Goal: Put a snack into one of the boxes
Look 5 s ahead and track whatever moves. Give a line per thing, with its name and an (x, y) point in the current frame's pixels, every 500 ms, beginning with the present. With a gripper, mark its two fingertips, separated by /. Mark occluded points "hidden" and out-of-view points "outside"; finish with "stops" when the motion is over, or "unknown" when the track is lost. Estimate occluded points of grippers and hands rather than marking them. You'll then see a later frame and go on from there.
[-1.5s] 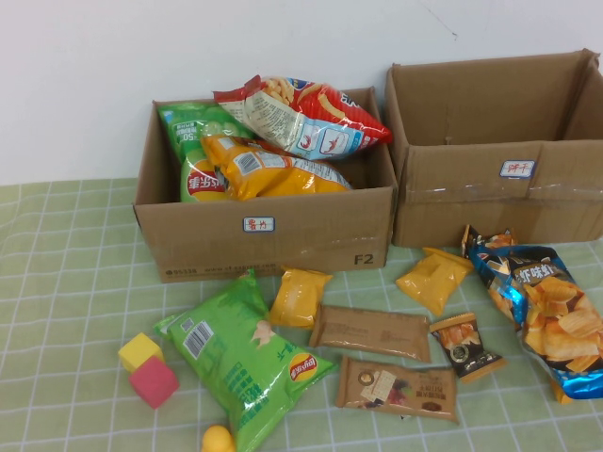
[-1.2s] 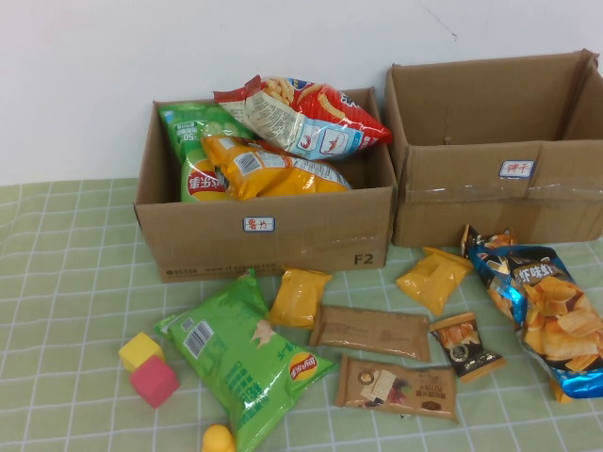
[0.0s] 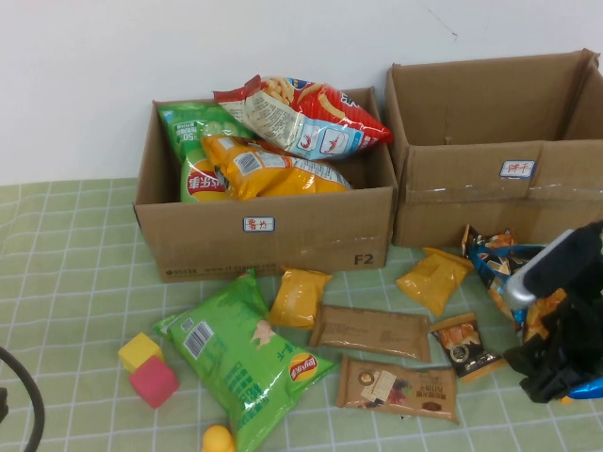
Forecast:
blue chip bag: (546, 315) (546, 315) (546, 315) (546, 315) (542, 311) (533, 315) (526, 320) (529, 318) (541, 313) (569, 292) (519, 226)
right gripper: (507, 355)/(528, 390) (509, 290)/(528, 328) outside (569, 328)/(554, 370) (531, 370)/(537, 405) (497, 383)/(505, 419) (473, 386)/(478, 423) (485, 375)/(488, 411) (509, 362)/(506, 395) (537, 334)/(529, 377) (528, 287)/(513, 329)

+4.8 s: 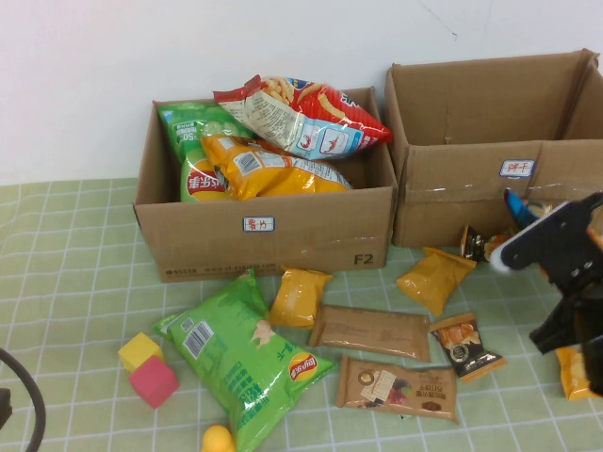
blue chip bag: (563, 250) (453, 191) (243, 82) (204, 110) (205, 124) (211, 148) stops
right gripper: (556, 301)/(535, 341) (485, 266)/(479, 312) (313, 146)/(333, 213) (257, 144)/(271, 201) (245, 127)/(237, 168) (239, 119)/(222, 164) (391, 318)/(419, 431) (398, 446)/(433, 450) (577, 334)/(573, 356) outside outside

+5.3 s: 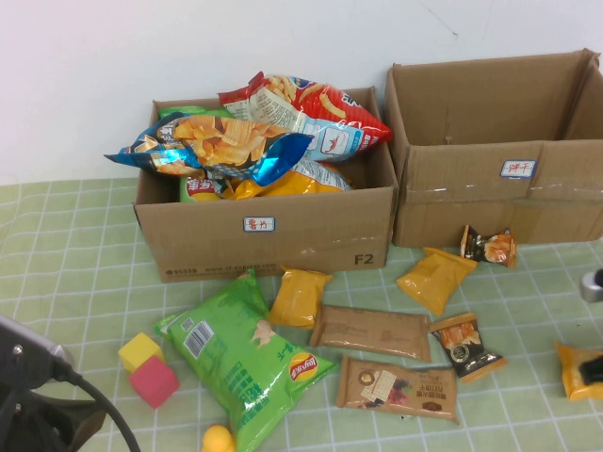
small yellow snack packet: (585, 371) (561, 356) (562, 359) (565, 360) (559, 318) (503, 148) (458, 109) hidden hidden hidden hidden
left gripper: (104, 405)/(101, 420) (106, 402)/(104, 417) (106, 399)/(104, 415) (106, 397)/(105, 413) (106, 397)/(105, 413) (106, 397)/(105, 413) (107, 396)/(106, 417) (108, 390)/(111, 432) (109, 384)/(116, 448) (112, 382)/(121, 450) (112, 382)/(121, 450)
right gripper: (599, 356)/(581, 373) (579, 350)/(547, 379) (539, 331)/(541, 359) (525, 336)/(557, 348) (532, 323)/(577, 315) (465, 140)/(493, 157) (430, 128)/(451, 142) (448, 196)/(472, 202) (466, 263)/(493, 263) (465, 309)/(458, 342) (452, 323)/(451, 356)

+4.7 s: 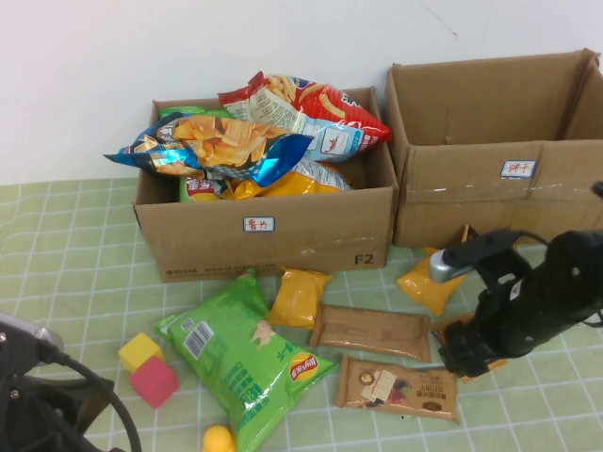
black and orange snack packet: (468, 347) (465, 337) (460, 232) (456, 83) hidden hidden hidden hidden hidden hidden hidden
left gripper: (112, 382)/(121, 450) (112, 382)/(121, 450) (112, 382)/(121, 449) (113, 380)/(122, 447) (103, 362)/(112, 442) (82, 330)/(93, 433) outside outside outside outside outside
right gripper: (449, 333)/(450, 364) (454, 317)/(452, 351) (452, 225)/(452, 255) (443, 100)/(439, 124) (443, 97)/(423, 122) outside outside outside outside outside outside

